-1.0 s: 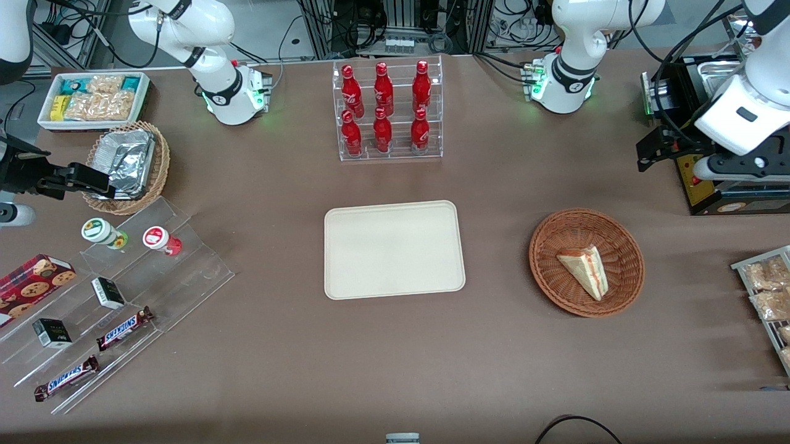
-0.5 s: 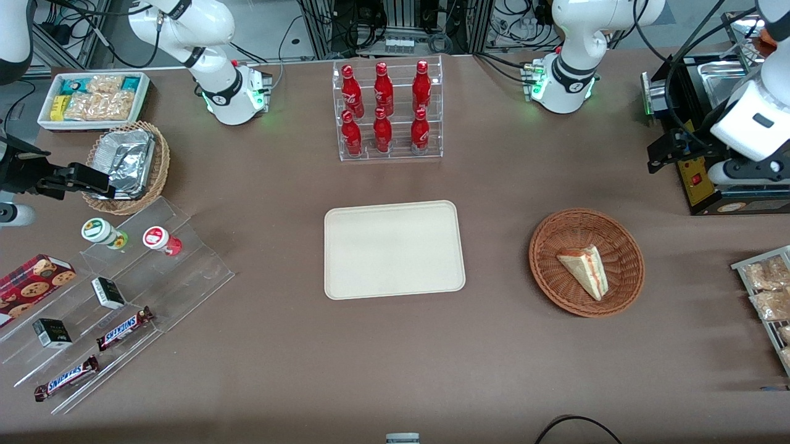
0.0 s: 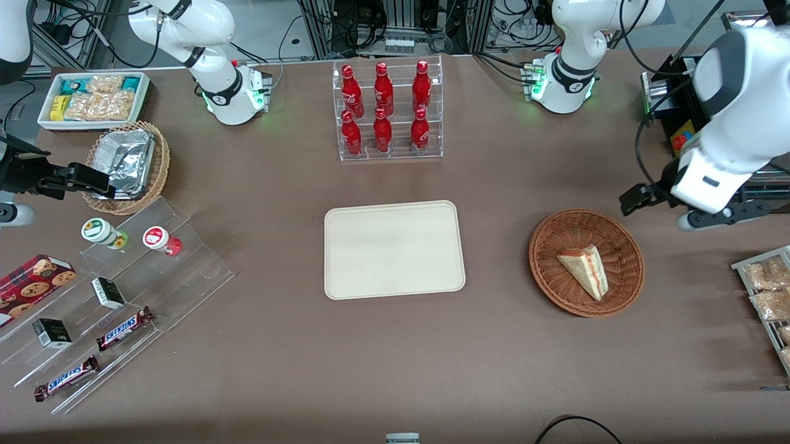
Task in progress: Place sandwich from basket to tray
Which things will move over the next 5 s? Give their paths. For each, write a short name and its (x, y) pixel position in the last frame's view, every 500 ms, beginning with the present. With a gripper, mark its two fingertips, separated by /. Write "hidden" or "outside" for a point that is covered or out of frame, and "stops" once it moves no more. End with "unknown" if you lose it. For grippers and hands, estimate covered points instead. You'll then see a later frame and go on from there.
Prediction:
triangular sandwich: (586, 269) (586, 269) (586, 269) (586, 269) (586, 267) (585, 264) (553, 257) (485, 246) (417, 234) (391, 235) (389, 237)
gripper: (625, 212)/(668, 204) (599, 245)/(628, 227) (580, 264)/(605, 246) (573, 266)/(598, 247) (571, 269)/(595, 251) (577, 267)/(586, 261) (561, 239)/(568, 236) (455, 202)/(463, 201) (402, 209)/(408, 209) (386, 223)/(392, 222) (379, 225)/(398, 224)

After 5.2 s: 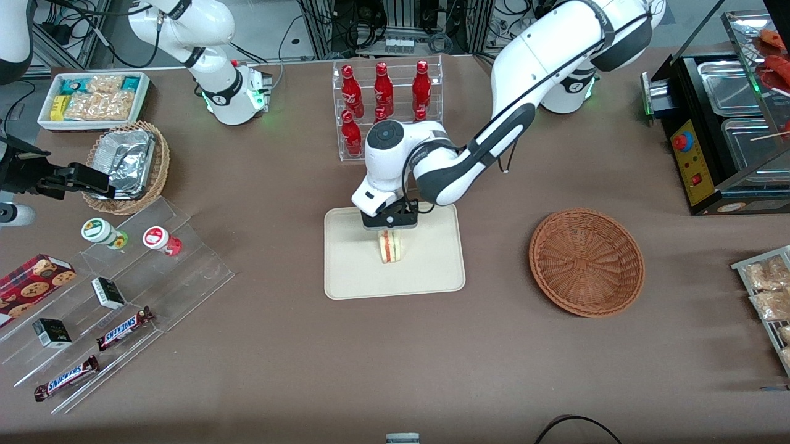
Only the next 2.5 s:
gripper: (377, 226)/(403, 225) (392, 229)/(428, 219) (448, 223)/(488, 208) (531, 205)/(577, 195) (629, 187)/(678, 185) (663, 163)/(714, 163)

